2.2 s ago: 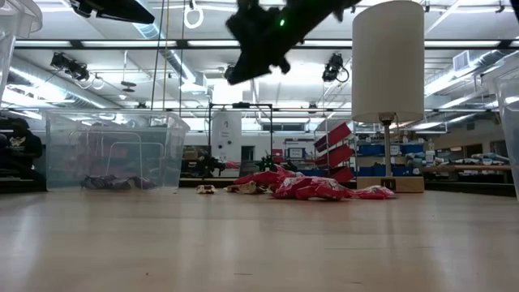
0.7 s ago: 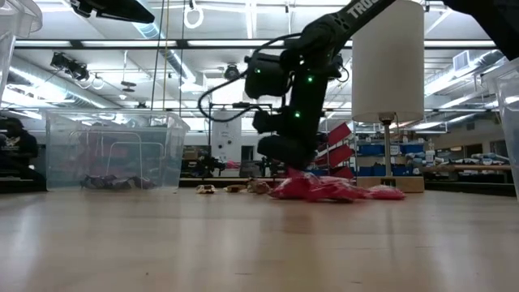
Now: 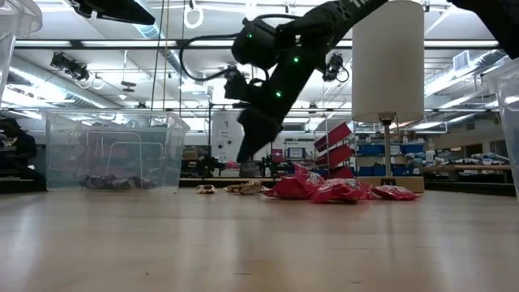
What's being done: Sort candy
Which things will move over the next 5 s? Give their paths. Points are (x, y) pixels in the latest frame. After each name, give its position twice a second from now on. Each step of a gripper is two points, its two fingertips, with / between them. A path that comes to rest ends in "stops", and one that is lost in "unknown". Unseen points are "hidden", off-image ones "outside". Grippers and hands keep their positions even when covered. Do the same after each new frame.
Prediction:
tan wrapped candy: (251, 187) (249, 187) (241, 187) (236, 187) (235, 187) (235, 187) (235, 188) (235, 189) (234, 188) (233, 174) (257, 120)
robot's right gripper: (239, 161)/(239, 161) (246, 174)/(247, 169) (249, 198)/(251, 190) (244, 197)/(249, 192) (230, 163)/(241, 162) (219, 164)/(232, 162) (226, 182)/(241, 178) (234, 192)/(246, 188) (238, 193)/(239, 193) (235, 186)/(235, 186) (257, 121)/(257, 121)

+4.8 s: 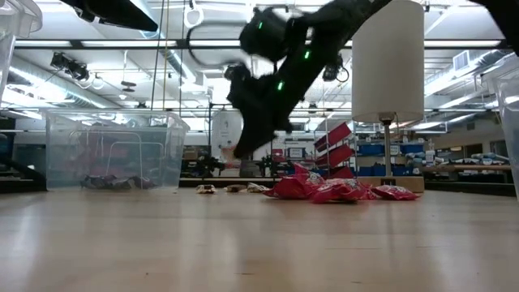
tan wrapped candy: (231, 153) (303, 75) (386, 33) hidden hidden hidden hidden hidden hidden hidden hidden
robot's right gripper: (237, 155)/(237, 155) (313, 73)/(313, 73) (423, 20)/(423, 20) outside outside outside outside outside outside outside outside

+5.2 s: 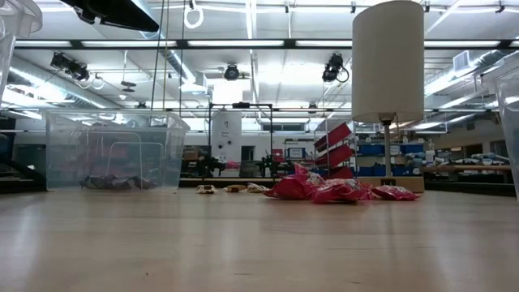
tan wrapped candy: (258, 188) (258, 188) (258, 188) (258, 188) (258, 188) (258, 188) (257, 188) (255, 187) (255, 187) (255, 186) (255, 138)
robot's right gripper: outside (235, 29)/(236, 31) (238, 101)/(241, 102) (244, 156)/(247, 156) (250, 165)/(252, 165) (247, 168)/(258, 168) (249, 184)/(263, 184) (254, 193)/(265, 192) (259, 193)/(261, 193) (259, 190)/(259, 190) (260, 141)/(260, 141)

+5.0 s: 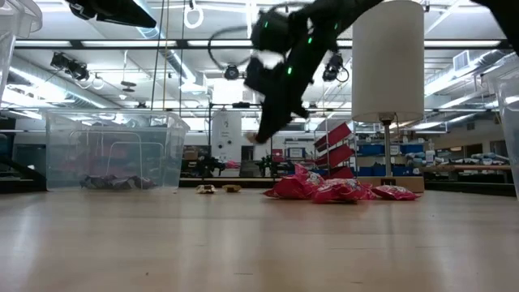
tan wrapped candy: (255, 138) (324, 78) (438, 30) hidden hidden hidden hidden hidden hidden hidden hidden
robot's right gripper: (260, 141)/(260, 141) (322, 74)/(322, 74) (456, 18)/(456, 18) outside outside outside outside outside outside (393, 16)/(394, 18) (283, 46)/(284, 46)

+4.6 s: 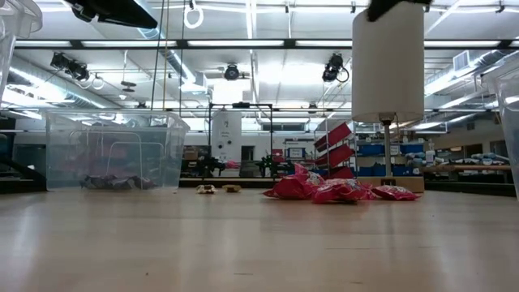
robot's right gripper: (367, 20)/(368, 20) (278, 59)/(278, 59) (269, 100)/(269, 100) (247, 126)/(249, 127) (230, 138)/(234, 139) (227, 134)/(230, 135) (232, 140)/(238, 142) (228, 162)/(235, 165) (231, 181)/(238, 183) (235, 185)/(241, 186) (242, 189)/(242, 189)

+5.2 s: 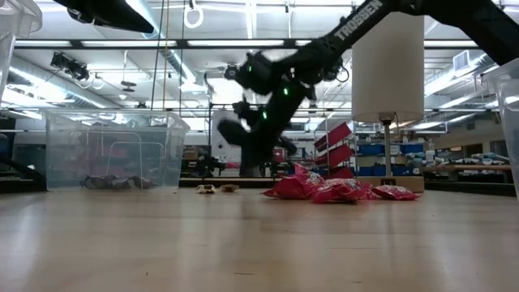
tan wrapped candy: (229, 188) (229, 188) (229, 188) (232, 188) (240, 188) (243, 189) stops
robot's right gripper: (240, 171)/(240, 171) (214, 174)/(214, 174) (232, 180)/(232, 180) (230, 181)/(230, 181) (239, 184)/(239, 184) (242, 175)/(242, 175) (235, 176)/(243, 177) (232, 180)/(248, 182) (233, 189)/(249, 191) (238, 192)/(248, 193) (239, 192)/(246, 193)

